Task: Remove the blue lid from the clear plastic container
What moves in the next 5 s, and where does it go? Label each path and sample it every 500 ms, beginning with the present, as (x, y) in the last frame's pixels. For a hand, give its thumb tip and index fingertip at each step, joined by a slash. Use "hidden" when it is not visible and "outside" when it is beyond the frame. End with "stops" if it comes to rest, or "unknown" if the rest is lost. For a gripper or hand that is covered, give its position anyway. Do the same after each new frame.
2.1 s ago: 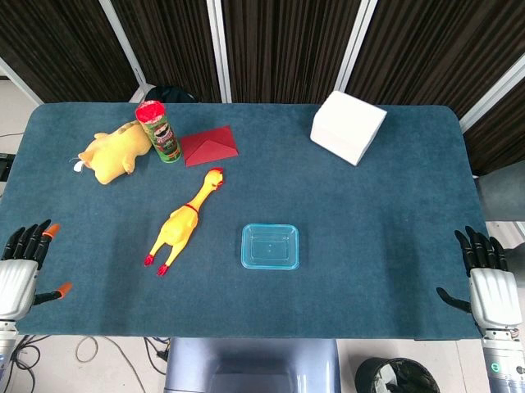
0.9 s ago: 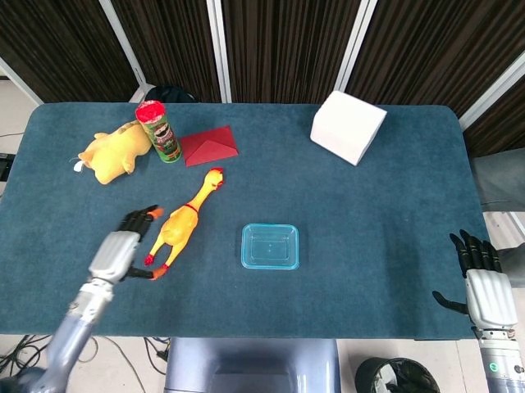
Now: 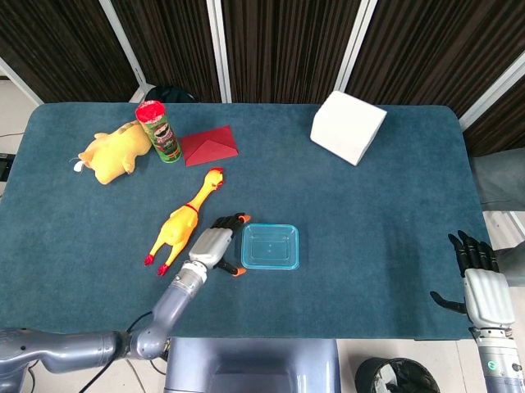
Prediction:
blue plastic lid: (270, 246) (272, 247) (278, 245) (279, 249) (277, 254) (278, 256) (279, 260) (281, 263) (285, 263) (289, 265) (294, 268)
clear plastic container: (270, 246) (272, 247) (278, 246) (279, 249) (277, 254) (278, 256) (279, 260) (281, 263) (285, 263) (289, 265) (294, 268)
left robot hand: (244, 270)/(249, 217) (261, 271)/(267, 219) (267, 266)/(273, 216) (264, 266)/(278, 219) (261, 269)/(279, 223) (261, 271)/(280, 226) (261, 274)/(283, 231) (265, 279)/(285, 234) (268, 279)/(287, 234) (272, 281)/(291, 236) (277, 284)/(296, 238)
right robot hand: (431, 292)/(450, 235) (431, 293)/(450, 235) (429, 294)/(447, 235) (426, 295)/(442, 236) (408, 297)/(418, 238) (378, 301)/(384, 242) (348, 305)/(355, 246) (335, 302)/(345, 245) (330, 304)/(341, 247) (323, 306)/(333, 249) (315, 303)/(329, 247)

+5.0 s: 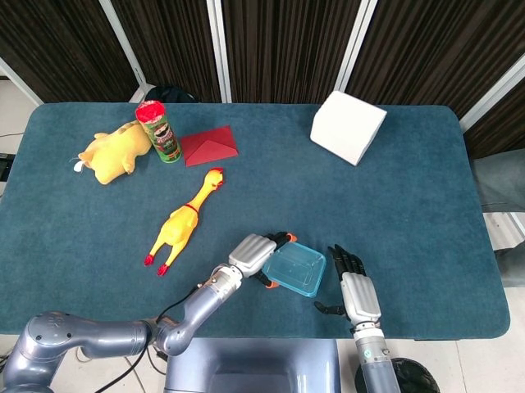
blue plastic lid: (294, 268) (296, 271) (297, 271) (295, 269) (295, 269) (296, 269) (303, 273) (302, 271) (303, 268) (304, 262) (307, 259)
clear plastic container: (294, 268) (296, 271) (297, 272) (295, 270) (295, 270) (295, 271) (299, 280) (298, 277) (296, 275) stops
left robot hand: (277, 284)/(296, 238) (280, 287)/(298, 242) (280, 287)/(298, 242) (279, 287)/(297, 242) (279, 286)/(296, 241) (278, 288)/(296, 243) (281, 295)/(301, 251) (280, 292)/(299, 247) (278, 290)/(298, 243) (274, 287)/(296, 237) (270, 281)/(293, 230)
right robot hand: (315, 303)/(329, 247) (311, 302)/(326, 246) (311, 301)/(326, 245) (310, 298)/(327, 241) (311, 296)/(328, 239) (310, 295)/(327, 236) (311, 294)/(327, 232) (311, 292)/(323, 243) (316, 288)/(318, 266) (319, 281)/(319, 267) (320, 275)/(322, 267)

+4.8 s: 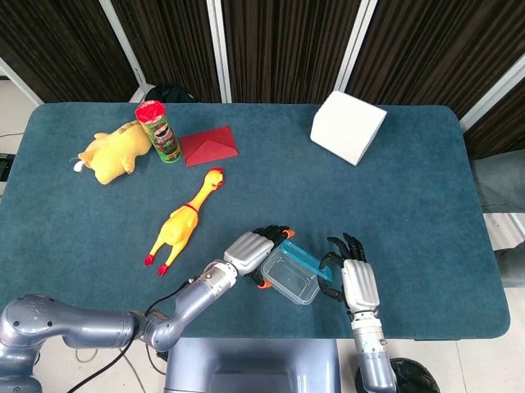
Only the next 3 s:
blue plastic lid: (306, 260) (309, 258) (310, 260) (314, 252) (341, 234) (364, 229) (359, 211)
clear plastic container: (293, 273) (293, 272) (289, 281) stops
left robot hand: (271, 283)/(294, 233) (269, 278)/(293, 226) (272, 271)/(295, 216) (269, 262)/(290, 205) (246, 249)/(261, 187) (182, 250)/(187, 185) (130, 269)/(126, 203)
right robot hand: (318, 277)/(320, 268) (322, 272)/(324, 265) (322, 269)/(326, 262) (321, 255)/(324, 248) (347, 234)/(350, 228) (373, 234)/(385, 198) (383, 241)/(397, 195)

